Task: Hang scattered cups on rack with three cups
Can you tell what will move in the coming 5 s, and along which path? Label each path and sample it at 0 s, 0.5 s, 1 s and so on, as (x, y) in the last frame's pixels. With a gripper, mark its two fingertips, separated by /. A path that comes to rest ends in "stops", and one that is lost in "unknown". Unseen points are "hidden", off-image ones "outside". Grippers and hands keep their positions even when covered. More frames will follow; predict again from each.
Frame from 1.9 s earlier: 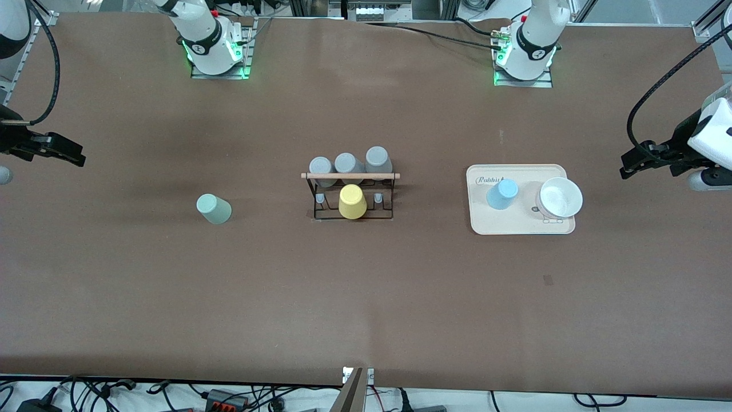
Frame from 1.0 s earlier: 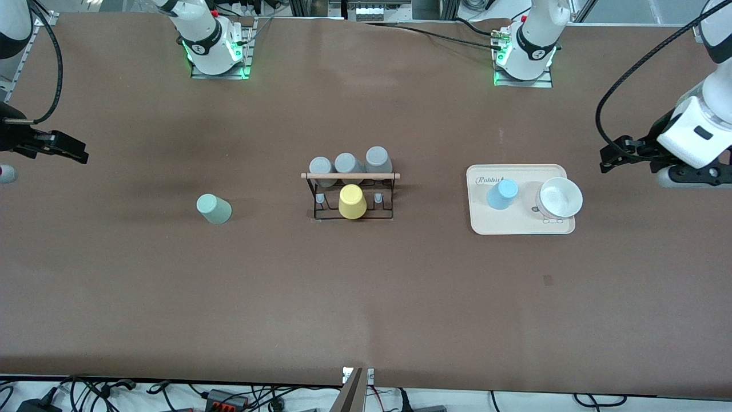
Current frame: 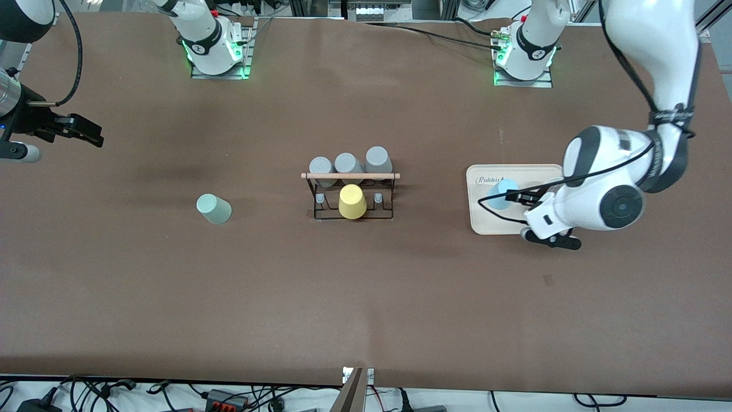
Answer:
robot's left gripper: (511, 197)/(543, 203) (499, 197)/(530, 201) (497, 189)/(528, 190) (491, 185)/(521, 187) (489, 188)/(519, 189) (491, 189)/(517, 191) (495, 193)/(516, 194) (504, 192)/(529, 194) (443, 189)/(467, 197) (403, 182)/(428, 190) (377, 181)/(401, 188)
robot's right gripper: (56, 139)/(100, 143) (69, 137)/(112, 140) (86, 135)/(128, 137) (104, 136)/(146, 136) (103, 140)/(145, 139) (104, 143)/(145, 143) (101, 143)/(142, 143) (97, 146)/(137, 147) (126, 177)/(163, 177) (161, 199)/(195, 196) (184, 208)/(216, 204)

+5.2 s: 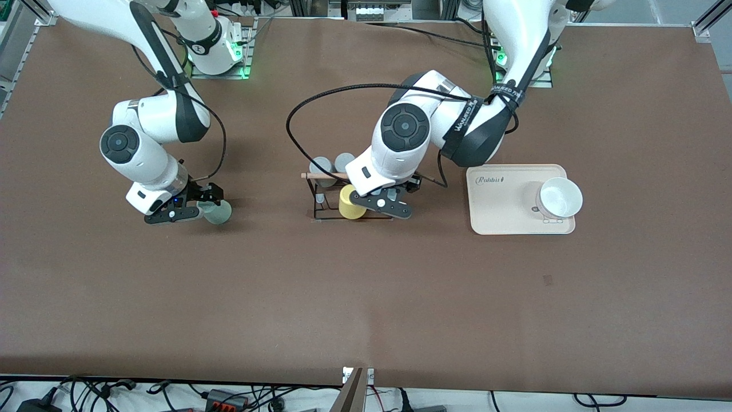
mint green cup: (214, 208) (214, 208) (214, 208) (214, 208) (213, 209) (212, 209) (213, 208) (216, 205) (287, 191) (310, 199) (319, 197)
robot's left gripper: (373, 182)/(397, 189) (371, 183)/(394, 190) (366, 184)/(388, 191) (366, 187)/(388, 193) (369, 188)/(390, 195) (367, 189)/(398, 198) (418, 202)/(455, 206) (516, 225)/(558, 220) (597, 220)/(642, 218) (622, 193)/(669, 191) (614, 171)/(660, 170)
robot's right gripper: (185, 208)/(217, 203) (189, 208)/(220, 203) (196, 206)/(226, 201) (195, 205)/(225, 200) (194, 205)/(224, 201) (196, 206)/(221, 202) (196, 207)/(217, 204) (201, 195)/(225, 196) (273, 179)/(297, 183) (298, 187)/(321, 191) (306, 185)/(329, 189)

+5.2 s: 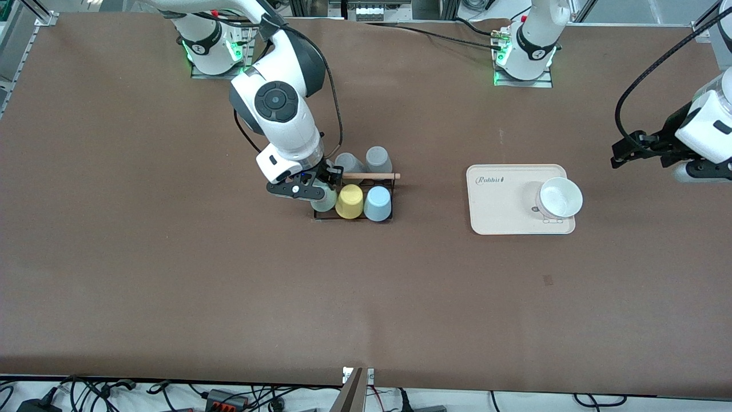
robot's right gripper: (308, 184)/(331, 187) (308, 186)/(331, 190) (310, 189)/(332, 193) (305, 188)/(336, 193) (286, 189)/(320, 196) (193, 181)/(233, 189) (51, 176)/(94, 184) (22, 150)/(65, 159) (27, 152)/(71, 158) (33, 154)/(77, 158) (42, 155)/(87, 158)

